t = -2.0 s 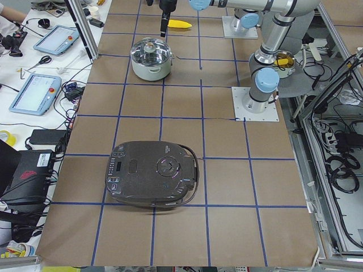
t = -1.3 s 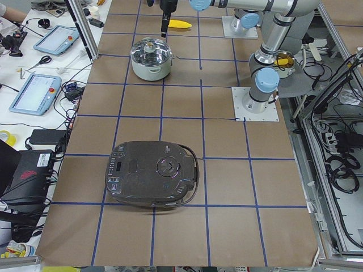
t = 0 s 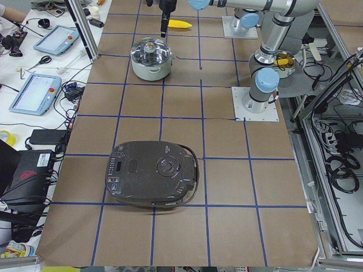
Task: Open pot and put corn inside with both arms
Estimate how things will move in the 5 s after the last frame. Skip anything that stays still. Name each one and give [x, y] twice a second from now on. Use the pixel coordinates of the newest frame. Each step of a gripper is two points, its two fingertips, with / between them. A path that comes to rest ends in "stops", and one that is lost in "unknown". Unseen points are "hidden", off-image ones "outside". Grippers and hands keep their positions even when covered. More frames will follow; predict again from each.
robot's left gripper: [163, 38]/[165, 28] [161, 37]/[162, 26] [151, 42]/[151, 32] [148, 49]/[148, 39] [149, 52]/[149, 43] [150, 52]/[149, 43] [151, 53]/[151, 45] stops

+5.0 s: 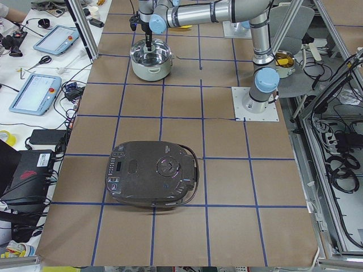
glass pot lid: [150, 52] [149, 48] [150, 63] [151, 91] [152, 106] [154, 111] [156, 117] stops
robot's left gripper: [150, 52]/[150, 47] [149, 47]/[149, 42] [146, 57]/[147, 51] [148, 89]/[149, 82] [153, 115]/[155, 109] [155, 117]/[156, 110] [156, 117]/[156, 110] [156, 117]/[157, 110] [156, 117]/[156, 110] [152, 105]/[154, 96] [155, 65]/[156, 55]

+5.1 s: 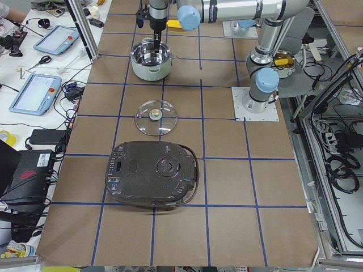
yellow corn cob: [179, 24] [179, 24] [179, 24] [178, 23] [176, 22] [167, 23] [156, 25] [150, 32] [151, 42] [151, 49] [150, 56]
robot's left gripper: [157, 55]/[157, 45] [166, 33]/[167, 21] [168, 31]/[170, 20] [169, 32]/[170, 20] [169, 32]/[170, 20] [168, 32]/[169, 20] [169, 33]/[170, 22] [170, 35]/[172, 24] [171, 36]/[172, 25] [171, 37]/[173, 26] [174, 39]/[176, 29]
robot's right gripper: [167, 1]/outside [172, 16]/[173, 9] [177, 27]/[177, 20] [178, 30]/[178, 25] [177, 28]/[177, 25] [167, 20]/[167, 17] [155, 22]/[156, 20] [150, 39]/[150, 37] [150, 47]/[151, 45] [152, 53]/[152, 50] [151, 41]/[152, 36]

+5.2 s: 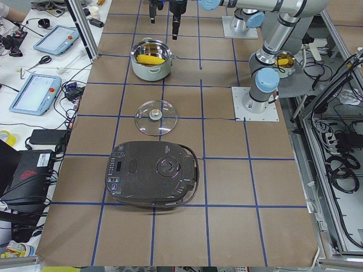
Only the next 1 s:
robot's right gripper: [153, 26]/[154, 20] outside outside

